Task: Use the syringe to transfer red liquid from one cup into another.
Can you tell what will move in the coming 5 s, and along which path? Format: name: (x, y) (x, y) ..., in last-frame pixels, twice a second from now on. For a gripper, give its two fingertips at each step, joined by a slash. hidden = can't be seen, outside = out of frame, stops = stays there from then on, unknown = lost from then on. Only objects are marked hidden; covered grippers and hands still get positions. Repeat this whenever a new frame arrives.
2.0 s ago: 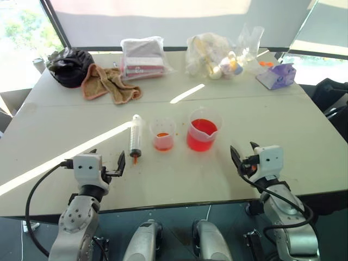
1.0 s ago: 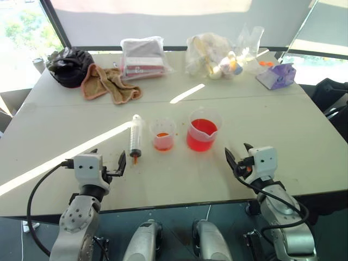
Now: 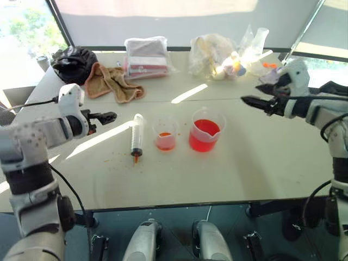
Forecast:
clear syringe with orange tip: (136, 138) (136, 138) (136, 138) (158, 100) (180, 62) (214, 54) (230, 97) (224, 108) (224, 107) (223, 105) (222, 102)
left gripper: (107, 115)/(117, 115) (119, 120)/(132, 121) (129, 129)/(147, 130) (154, 90)/(170, 91) (179, 50)/(193, 51) (215, 42)/(228, 45) (231, 86)/(245, 98) (223, 99)/(235, 111) (224, 98)/(237, 110) (222, 95)/(236, 107) (220, 92)/(235, 104)
right gripper: (240, 98)/(255, 87) (219, 108)/(226, 91) (206, 116)/(207, 95) (219, 109)/(225, 88) (232, 103)/(243, 82) (249, 97)/(264, 78) (251, 92)/(268, 75) (234, 84)/(249, 76) (230, 86)/(244, 81) (229, 82)/(242, 77) (227, 75)/(241, 70)

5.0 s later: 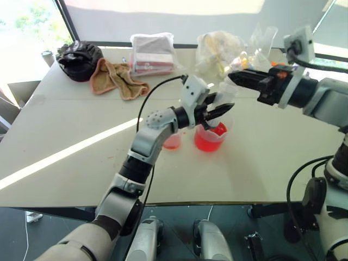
clear syringe with orange tip: (222, 102) (223, 99) (224, 94) (223, 80) (187, 54) (171, 89) (173, 95) (173, 97) (172, 100) (173, 105) (173, 108)
left gripper: (220, 92)/(235, 104) (221, 91)/(235, 103) (220, 87)/(234, 98) (219, 74)/(236, 82) (182, 49)/(201, 54) (166, 82)/(182, 89) (168, 88)/(184, 96) (169, 90)/(184, 98) (167, 91)/(182, 99) (169, 94)/(184, 103) (169, 96)/(184, 104)
right gripper: (227, 75)/(241, 70) (232, 69)/(247, 64) (240, 62)/(255, 56) (247, 55)/(262, 51) (240, 53)/(255, 48) (221, 58)/(233, 52) (187, 65)/(199, 59) (170, 64)/(183, 58) (169, 66)/(180, 61) (169, 75)/(179, 68) (168, 82)/(179, 75)

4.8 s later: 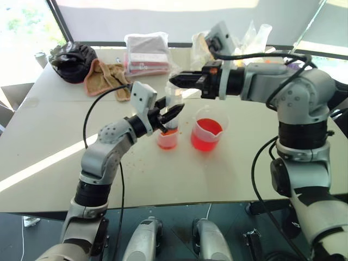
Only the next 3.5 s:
clear syringe with orange tip: (173, 107) (172, 109) (166, 105) (163, 100) (164, 94) (157, 104) (144, 124) (135, 142)
left gripper: (170, 96)/(185, 104) (169, 97)/(184, 105) (162, 95)/(177, 103) (159, 90)/(175, 98) (159, 83)/(175, 90) (153, 93)/(168, 98) (144, 113)/(154, 116) (138, 130)/(144, 133)
right gripper: (169, 80)/(179, 73) (168, 85)/(179, 78) (162, 94)/(173, 81) (186, 71)/(199, 58) (209, 104)/(219, 87) (213, 137)/(221, 116) (214, 135)/(221, 114) (213, 139)/(218, 116)

